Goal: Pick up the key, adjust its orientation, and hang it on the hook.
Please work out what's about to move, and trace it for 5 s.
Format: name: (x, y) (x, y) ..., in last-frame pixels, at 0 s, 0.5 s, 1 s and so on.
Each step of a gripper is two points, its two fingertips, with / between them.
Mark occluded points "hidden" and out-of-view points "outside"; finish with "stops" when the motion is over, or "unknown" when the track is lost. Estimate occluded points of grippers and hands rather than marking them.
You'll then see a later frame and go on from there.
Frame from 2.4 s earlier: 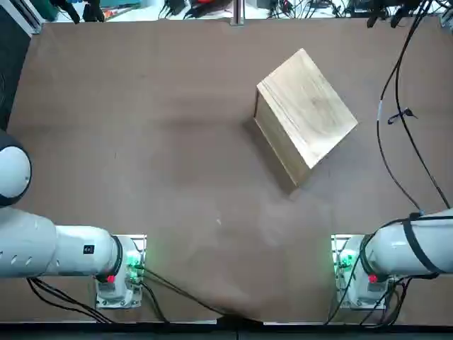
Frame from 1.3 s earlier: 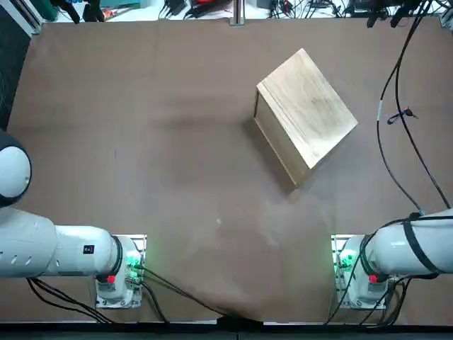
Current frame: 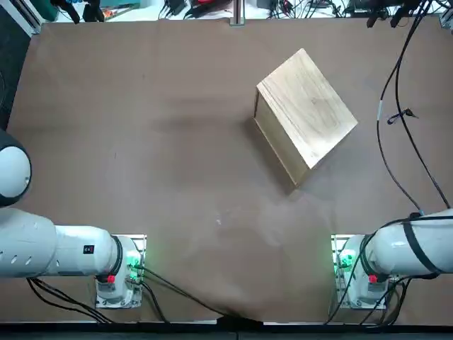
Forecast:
right gripper: (369, 26)/(394, 26) (377, 26)/(402, 28) (385, 25)/(410, 29) (400, 26)/(425, 34) (419, 31)/(443, 42) (431, 39)/(452, 54) (435, 50)/(451, 71) (426, 65)/(439, 87) (411, 81)/(421, 103) (400, 94)/(408, 115) (393, 101)/(403, 120)

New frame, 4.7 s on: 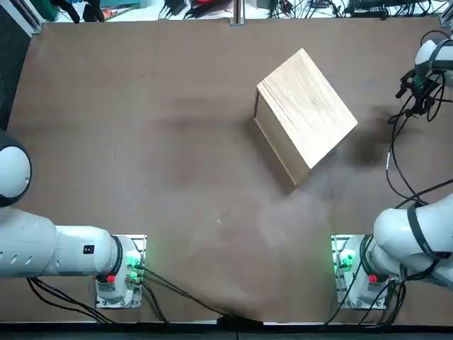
black key with blue clip: (401, 115) (401, 115) (401, 115) (401, 115) (401, 115) (401, 115) (401, 115) (400, 115) (403, 103) (402, 87) (395, 76)
right gripper: (397, 96)/(407, 115) (391, 103)/(401, 122) (389, 106)/(398, 125) (387, 107)/(397, 127) (387, 110)/(397, 129) (389, 116)/(394, 125) (390, 118)/(392, 123) (389, 118)/(391, 122) (395, 106)/(397, 109) (396, 90)/(399, 93) (391, 79)/(395, 82)

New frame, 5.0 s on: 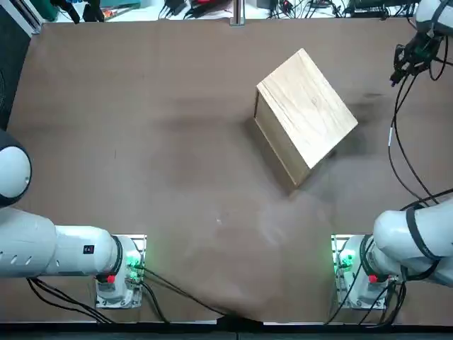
black key with blue clip: (395, 76) (384, 64) (373, 55) (359, 53) (346, 56) (333, 55) (326, 57) (321, 60) (319, 61) (317, 61) (315, 62)
right gripper: (391, 79)/(395, 82) (383, 69)/(386, 71) (374, 63)/(377, 64) (363, 60)/(366, 62) (350, 62)/(353, 63) (339, 61)/(342, 62) (333, 63)/(336, 63) (328, 65)/(331, 65) (326, 66)/(328, 65) (324, 67)/(327, 66) (322, 67)/(325, 67)

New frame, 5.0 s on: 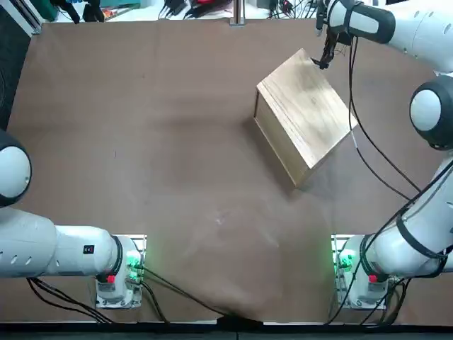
right gripper: (322, 67)/(325, 67) (321, 68)/(323, 67) (321, 69)/(323, 68) (321, 70)/(324, 69) (321, 72)/(324, 70) (322, 72)/(325, 71) (323, 73)/(326, 71) (323, 73)/(326, 71) (325, 71)/(329, 67) (331, 65)/(335, 60) (336, 59)/(341, 53)

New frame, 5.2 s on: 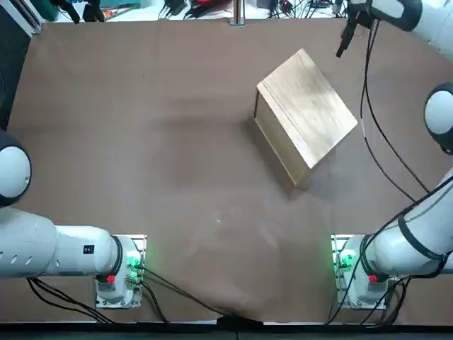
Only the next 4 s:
right gripper: (338, 56)/(344, 49) (347, 50)/(359, 38) (354, 40)/(372, 33) (359, 33)/(380, 29) (365, 27)/(388, 26) (372, 23)/(397, 23) (376, 22)/(402, 21) stops

